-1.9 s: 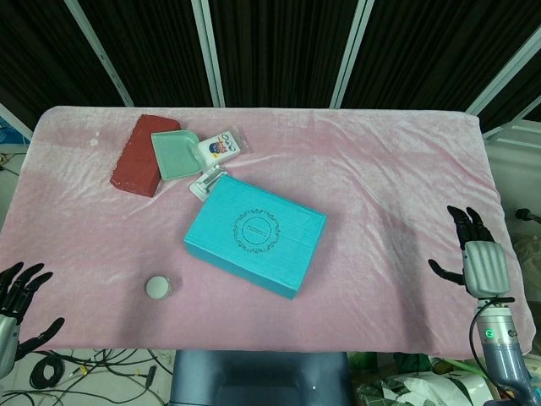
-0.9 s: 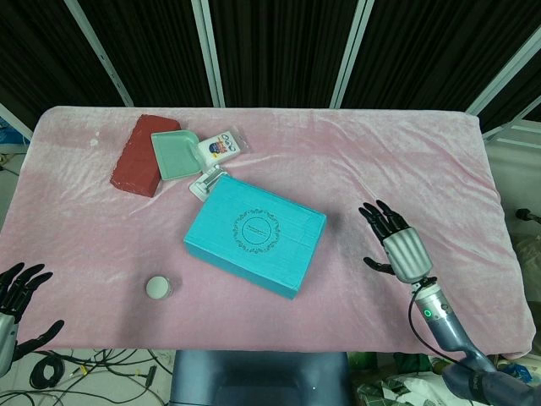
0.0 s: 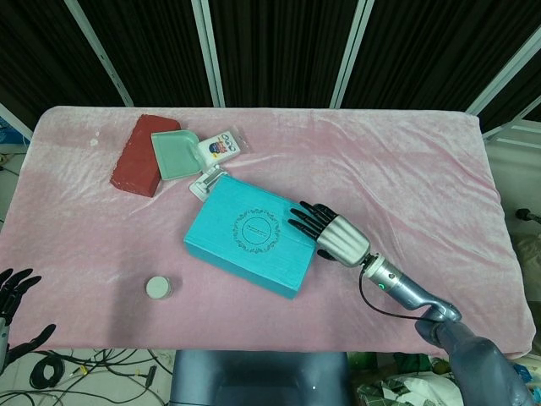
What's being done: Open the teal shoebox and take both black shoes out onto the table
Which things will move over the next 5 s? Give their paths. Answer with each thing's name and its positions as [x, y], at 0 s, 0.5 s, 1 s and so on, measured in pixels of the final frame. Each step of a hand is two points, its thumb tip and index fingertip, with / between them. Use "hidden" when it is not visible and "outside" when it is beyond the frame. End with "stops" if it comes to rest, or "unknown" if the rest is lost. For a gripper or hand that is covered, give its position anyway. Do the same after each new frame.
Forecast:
teal shoebox: [255, 236] [255, 236] [255, 234] [254, 232] [255, 230] [259, 226] [270, 211] [278, 198] stops
left robot hand: [54, 326]/[41, 277] [52, 327]/[37, 279] [46, 330]/[30, 282] [46, 330]/[30, 282] [49, 329]/[33, 281] [54, 327]/[39, 279] [58, 327]/[43, 278] [60, 325]/[46, 276] [62, 322]/[49, 272] [79, 309]/[74, 262] [131, 271]/[139, 228]
right robot hand: [318, 251]/[288, 221] [317, 246]/[287, 217] [314, 248]/[287, 222] [313, 248]/[297, 225] [317, 245]/[305, 224] [326, 246]/[316, 221] [331, 229]/[334, 210] [339, 217]/[351, 195] [355, 208]/[371, 185] [378, 213]/[399, 184] [402, 242]/[427, 203]

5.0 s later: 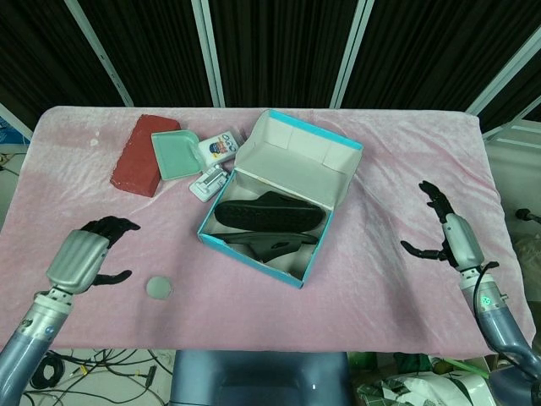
black shoe: [265, 244] [265, 244] [265, 244] [264, 247] [275, 238] [269, 219] [196, 203] [138, 224] [117, 241] [117, 245] [117, 245]
white packet with cartoon label: [221, 147] [221, 147] [221, 147] [220, 147] [206, 150] stops
left robot hand: [131, 271]/[139, 228] [221, 260]/[232, 213] [266, 261]/[279, 219] [268, 264]/[285, 232] [270, 251]/[289, 222] [263, 232]/[278, 195] [199, 219]/[208, 180] [155, 232]/[164, 203] [166, 242]/[173, 203] [206, 241]/[213, 196] [254, 235]/[262, 196]
right robot hand: [402, 242]/[427, 203] [414, 255]/[443, 216] [424, 259]/[454, 220] [430, 259]/[461, 221] [432, 256]/[463, 220] [434, 254]/[466, 217] [431, 252]/[462, 215] [430, 252]/[462, 215] [431, 252]/[463, 215] [434, 252]/[467, 216] [438, 253]/[471, 216]

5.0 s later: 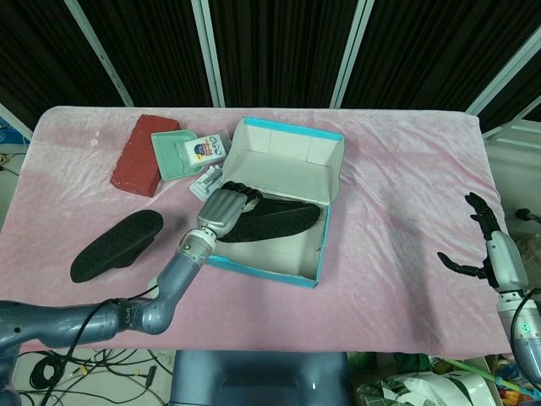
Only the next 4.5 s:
teal shoebox: [275, 201] [278, 202] [282, 205] [291, 212] stops
black shoe: [267, 221] [271, 222] [275, 227] [286, 238] [281, 235] [289, 229] [296, 223] [238, 213] [175, 220] [169, 229]
left robot hand: [254, 235]/[262, 196] [263, 242]/[275, 201] [267, 252]/[276, 209] [276, 269]/[286, 226] [267, 255]/[282, 218] [271, 244]/[287, 210] [272, 237]/[288, 201] [211, 231]/[228, 192] [151, 233]/[162, 199] [129, 239]/[128, 197]
right robot hand: [438, 253]/[471, 216] [445, 252]/[479, 216] [445, 252]/[478, 217] [446, 253]/[480, 218] [450, 254]/[484, 219] [451, 253]/[485, 219] [452, 252]/[486, 218] [449, 253]/[481, 217] [444, 254]/[475, 218] [443, 255]/[475, 218]

